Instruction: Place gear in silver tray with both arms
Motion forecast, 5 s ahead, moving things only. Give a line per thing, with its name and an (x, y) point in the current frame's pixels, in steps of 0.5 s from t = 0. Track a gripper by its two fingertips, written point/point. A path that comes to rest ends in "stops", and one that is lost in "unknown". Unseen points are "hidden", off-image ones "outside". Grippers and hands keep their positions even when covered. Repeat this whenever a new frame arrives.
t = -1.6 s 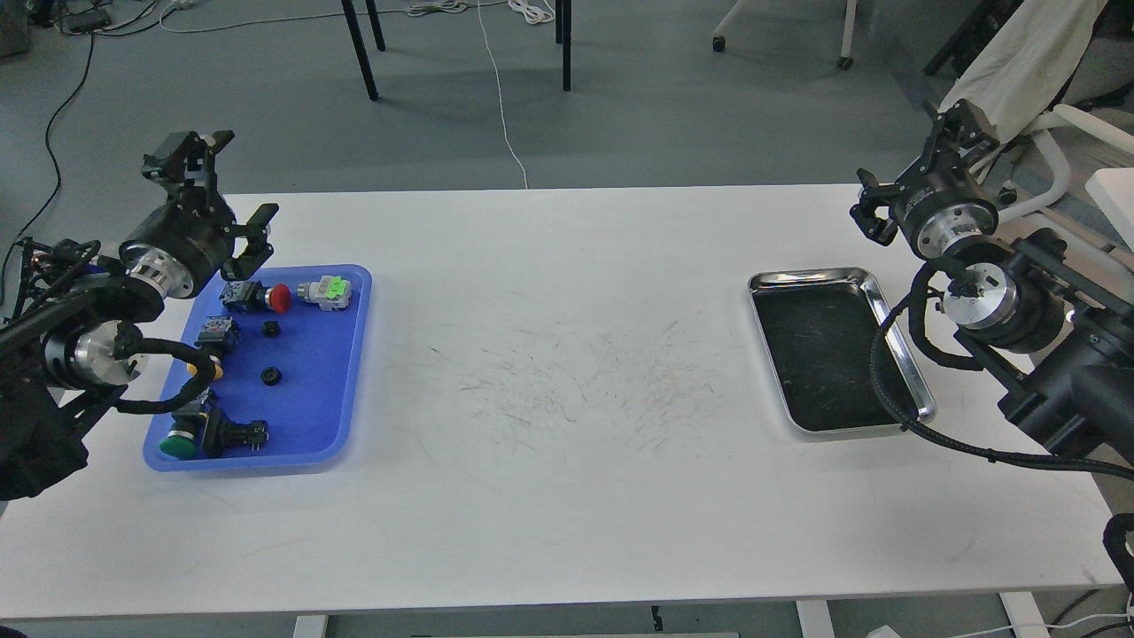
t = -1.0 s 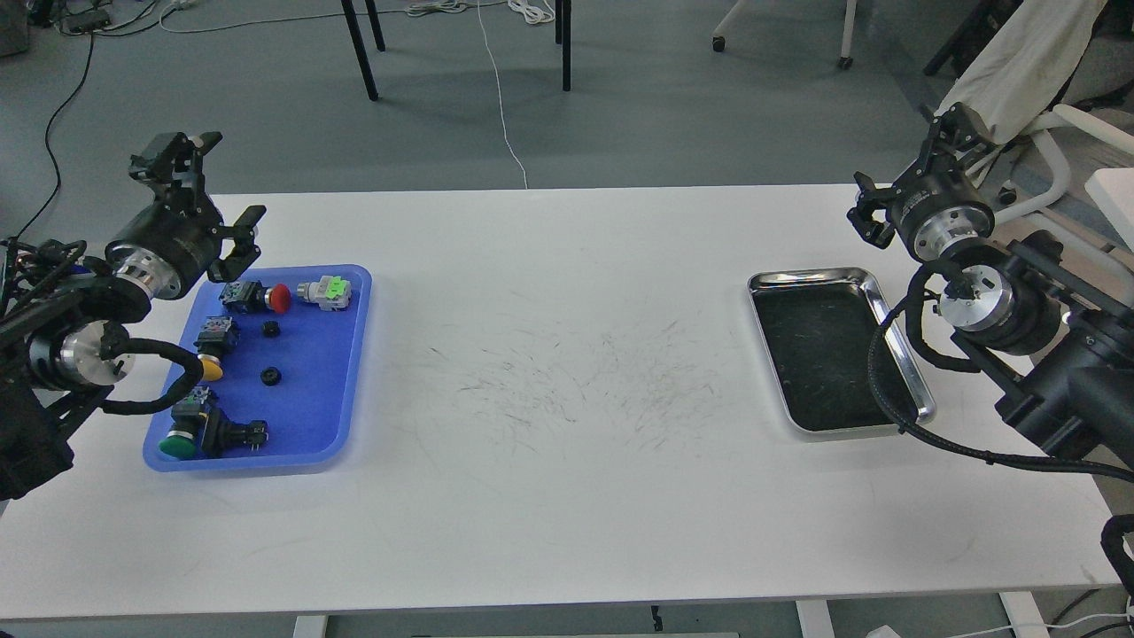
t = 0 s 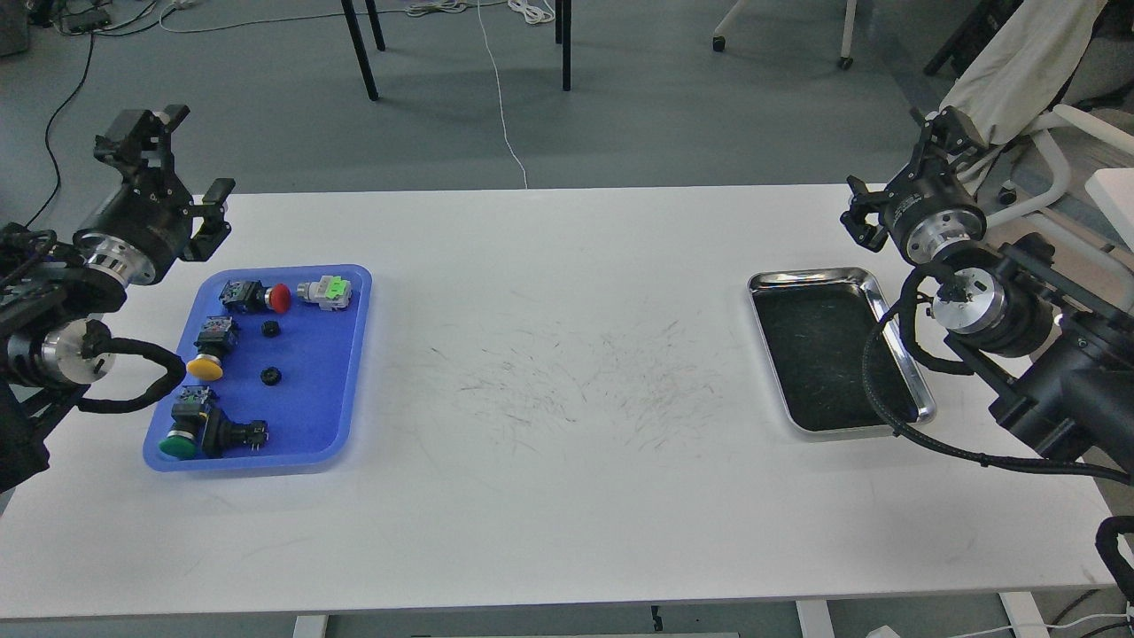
robot's left gripper: (181, 109)/(228, 176) (203, 107)/(253, 175) (207, 106)/(257, 174) (195, 104)/(245, 172) (201, 106)/(250, 173) (199, 111)/(247, 179) (179, 117)/(238, 181) (175, 120)/(226, 186) (270, 142)/(265, 199) (316, 198)/(271, 214) (309, 267)/(255, 259)

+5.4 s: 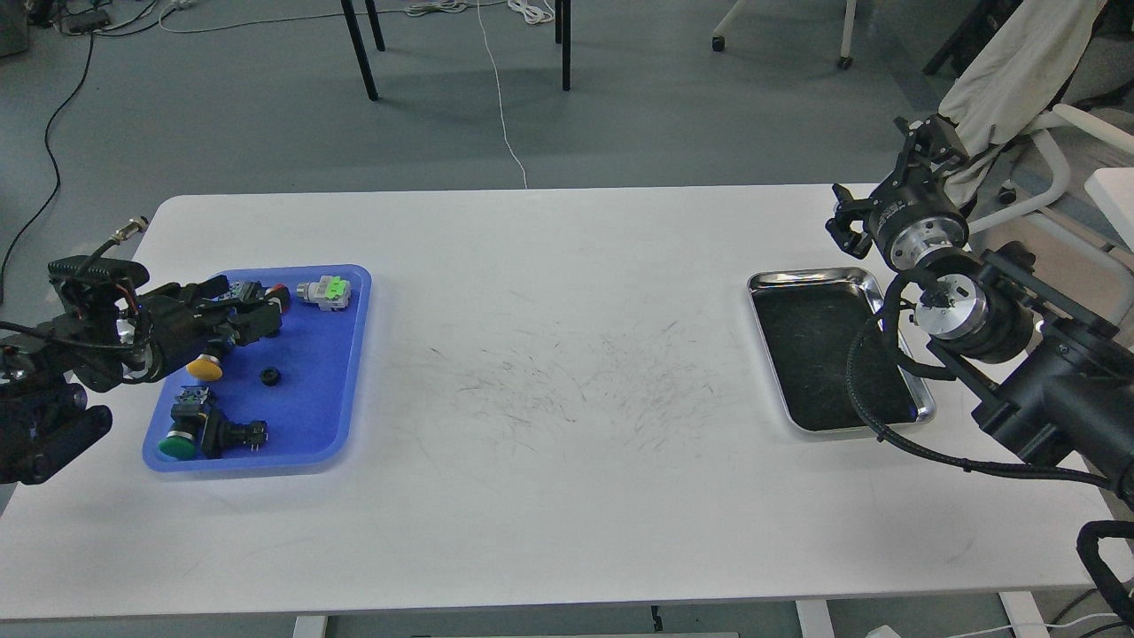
robot's left gripper: (286, 291)/(231, 282) (308, 306)/(264, 298) (303, 316)/(258, 307) (303, 328)/(264, 319) (304, 327)/(266, 319) (295, 327)/(272, 322) (289, 326)/(277, 323) (284, 318)/(277, 317) (267, 301)/(263, 301) (281, 257)/(280, 257) (419, 264)/(418, 263)

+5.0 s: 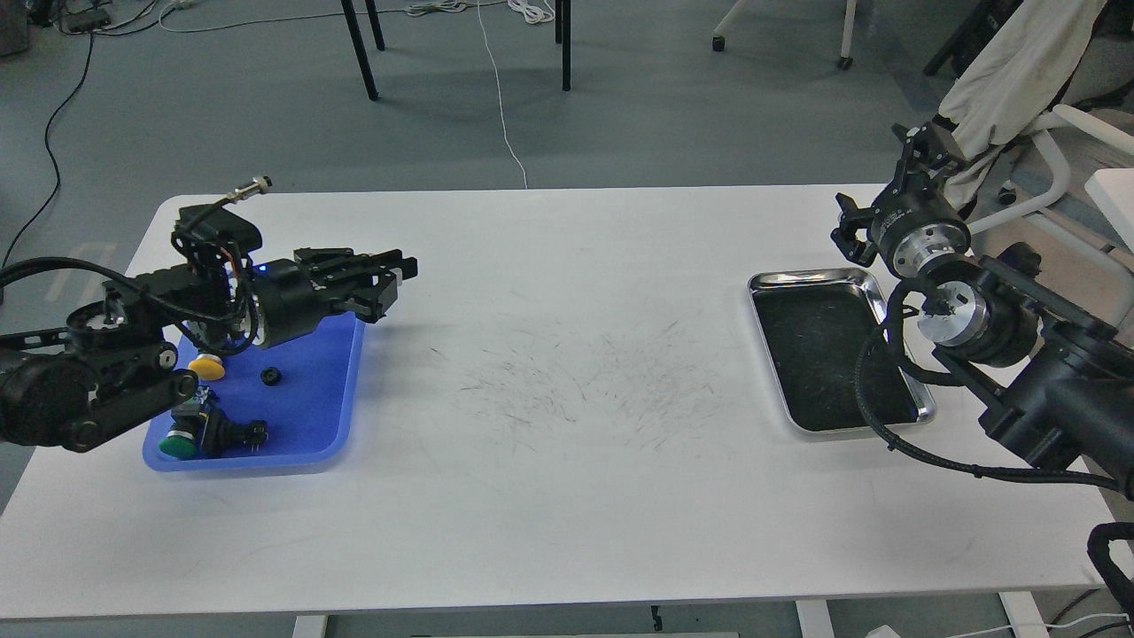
robot's left gripper: (422, 265)/(422, 265) (598, 368)/(597, 367) (691, 424)/(690, 423) (674, 408)/(673, 407) (661, 417)/(659, 415) (664, 422)/(655, 414) (670, 425)/(655, 414) (672, 435)/(649, 416) (689, 311)/(655, 303) (511, 140)/(476, 169) (377, 114)/(359, 162)
robot's right gripper: (902, 130)/(849, 192) (916, 108)/(866, 175) (917, 108)/(867, 175) (919, 108)/(869, 175) (923, 112)/(873, 178) (925, 115)/(876, 181) (925, 116)/(875, 182) (924, 118)/(875, 184) (897, 104)/(860, 175) (848, 99)/(837, 176) (783, 137)/(813, 195)

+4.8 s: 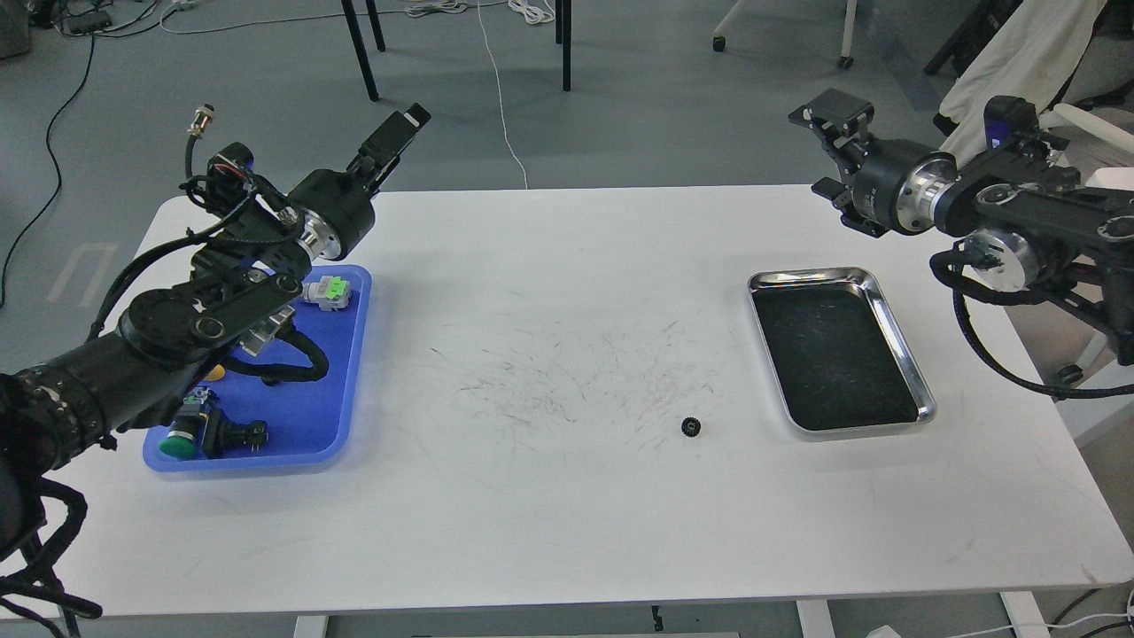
robot's left gripper: (421, 111)/(396, 155) (314, 119)/(309, 176) (237, 83)/(272, 150) (218, 111)/(261, 177) (202, 116)/(251, 181) (193, 120)/(246, 183) stops
robot's right gripper: (801, 116)/(820, 182) (747, 173)/(796, 208) (722, 272)/(780, 264) (703, 351)/(750, 313) (679, 410)/(711, 361) (670, 443)/(696, 391) (680, 451)/(698, 406) (688, 447)/(704, 407) (685, 449)/(697, 416) (689, 443)/(698, 419) (696, 440)/(699, 432)

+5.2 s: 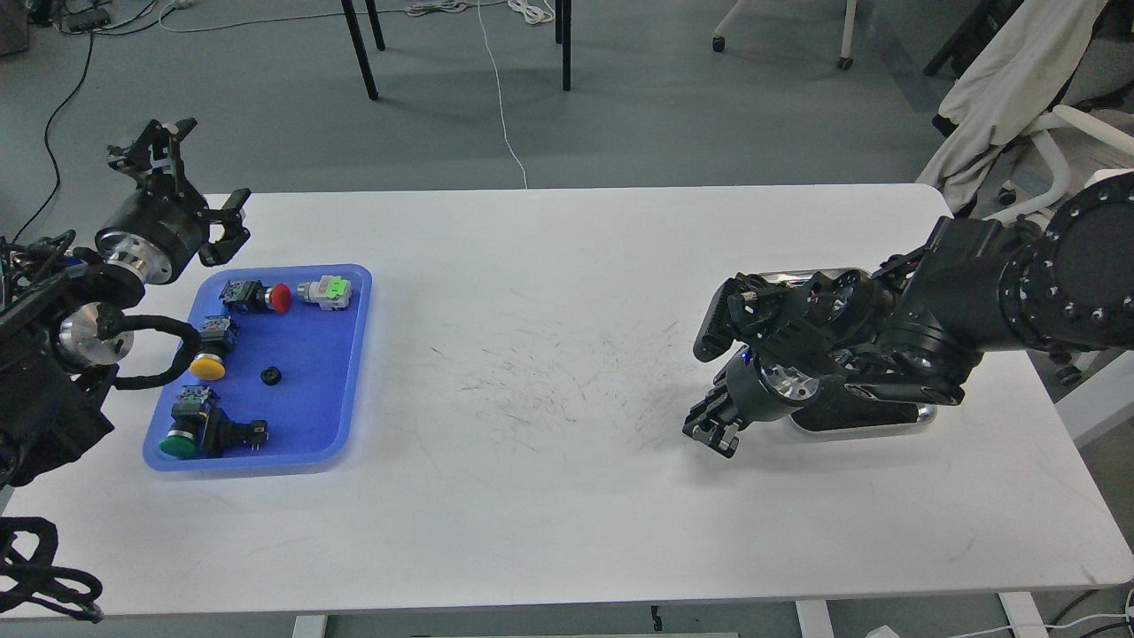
small black gear: (695, 422) (709, 351) (831, 277) (887, 287) (839, 312) (827, 310) (810, 310) stops
robot's left gripper: (193, 126)/(245, 189) (191, 134)/(243, 196) (194, 136)/(245, 198) (193, 139)/(244, 201) (183, 135)/(237, 196) (182, 134)/(235, 196) (179, 134)/(232, 196) (154, 140)/(196, 208) (187, 122)/(211, 193) (347, 229)/(332, 270) (325, 264)/(302, 303)
robot's right gripper: (700, 430)/(700, 428) (716, 358)/(717, 357) (837, 282)/(838, 281) (895, 291)/(896, 291) (838, 309)/(839, 309) (824, 319)/(851, 304) (800, 283)/(850, 268) (862, 144)/(896, 182) (973, 111)/(963, 173) (977, 126)/(950, 188) (974, 104)/(936, 168)

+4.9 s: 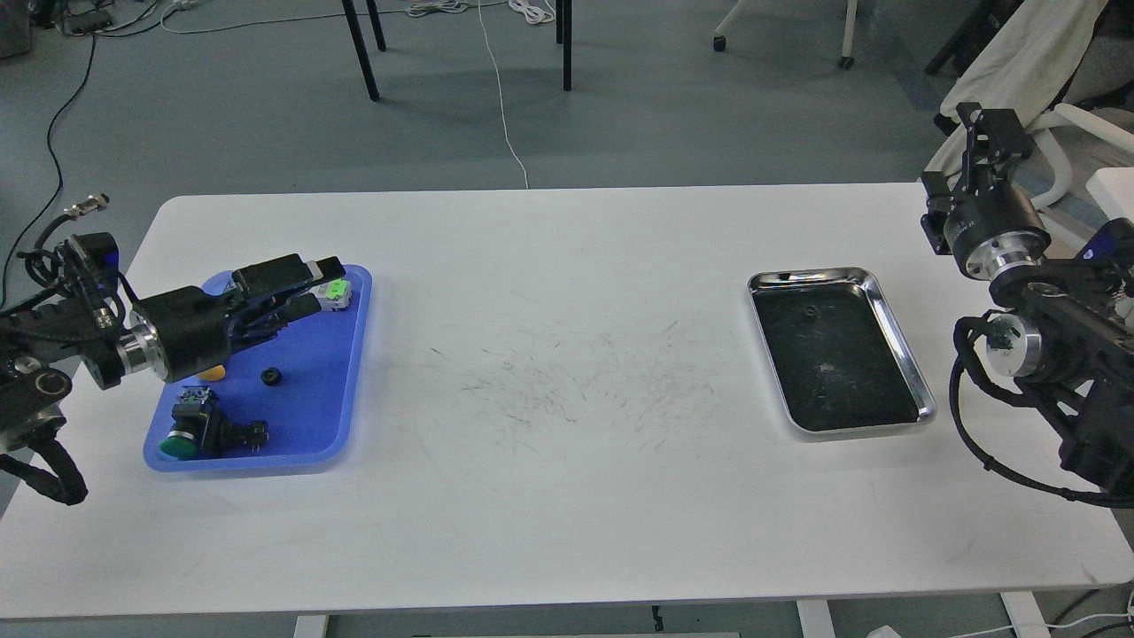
small black gear: (271, 376) (271, 376) hidden (271, 376) (271, 376) hidden hidden hidden (263, 397) (264, 397) hidden
robot's left gripper: (334, 261)/(312, 300) (330, 327)/(285, 330) (315, 351)/(269, 329) (301, 379)/(260, 355) (306, 380)/(273, 362) (294, 389)/(264, 370) (296, 387)/(266, 370) (287, 385)/(255, 366) (283, 405)/(255, 387) (278, 398)/(268, 391) (274, 376)/(270, 374)
robot's right gripper: (971, 105)/(935, 168) (981, 109)/(941, 172) (979, 110)/(940, 173) (983, 110)/(943, 173) (981, 112)/(943, 175) (981, 113)/(942, 176) (979, 115)/(942, 178) (975, 122)/(938, 184) (972, 129)/(936, 190) stops

